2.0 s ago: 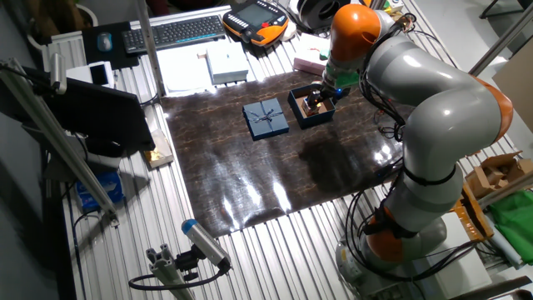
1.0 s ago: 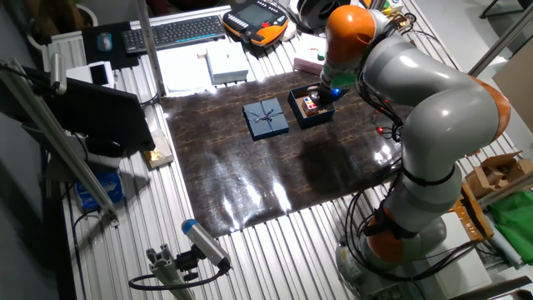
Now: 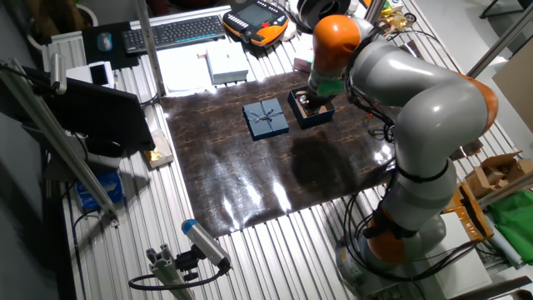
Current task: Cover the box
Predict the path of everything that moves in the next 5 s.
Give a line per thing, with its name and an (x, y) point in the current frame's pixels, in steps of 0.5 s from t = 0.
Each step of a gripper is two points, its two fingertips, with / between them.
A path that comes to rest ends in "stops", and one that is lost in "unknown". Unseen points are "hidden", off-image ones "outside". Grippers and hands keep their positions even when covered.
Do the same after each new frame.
gripper: (310, 111)/(310, 111) (301, 116)/(301, 116) (296, 118)/(296, 118) (291, 119)/(291, 119) (288, 120)/(288, 120) (288, 120)/(288, 120) (288, 120)/(288, 120) (288, 120)/(288, 120) (281, 117)/(281, 117) (273, 116)/(273, 116) (269, 118)/(269, 118)

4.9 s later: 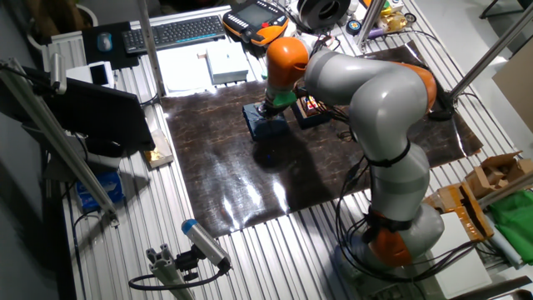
gripper: (270, 117)/(270, 117) (267, 117)/(268, 117) (262, 118)/(272, 116) stops

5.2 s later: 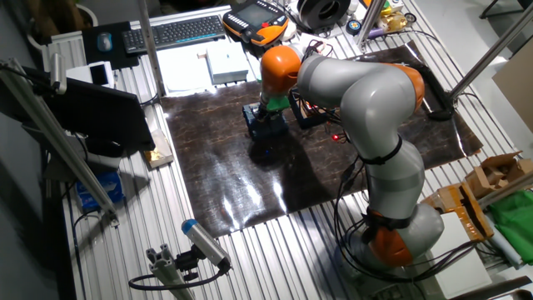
blue box lid with bow: (266, 119) (265, 119) (264, 119) (263, 119) (264, 119) (264, 119) (267, 116) (271, 110) (280, 104) (292, 101) (296, 101)
gripper: (262, 119)/(268, 118) (262, 119)/(267, 118) (264, 118)/(266, 118) (265, 118)/(265, 118) (265, 117)/(266, 117) (266, 115)/(267, 115) (269, 110)/(269, 110) (272, 104)/(272, 104) (284, 96)/(284, 96) (294, 96)/(294, 96) (301, 96)/(301, 96)

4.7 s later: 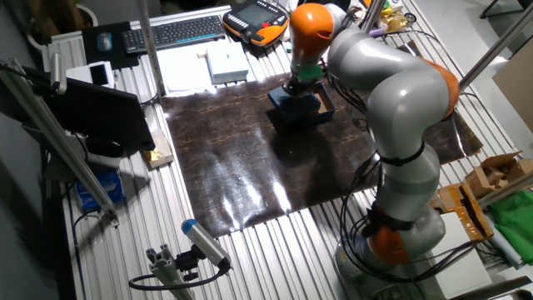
blue box lid with bow: (294, 101) (298, 101) (301, 102) (301, 102) (301, 102) (306, 100) (311, 99) stops
gripper: (295, 96)/(296, 96) (302, 97)/(302, 97) (302, 97)/(302, 97) (302, 97)/(302, 97) (302, 96)/(302, 96) (307, 94)/(308, 94) (313, 93)/(313, 93) stops

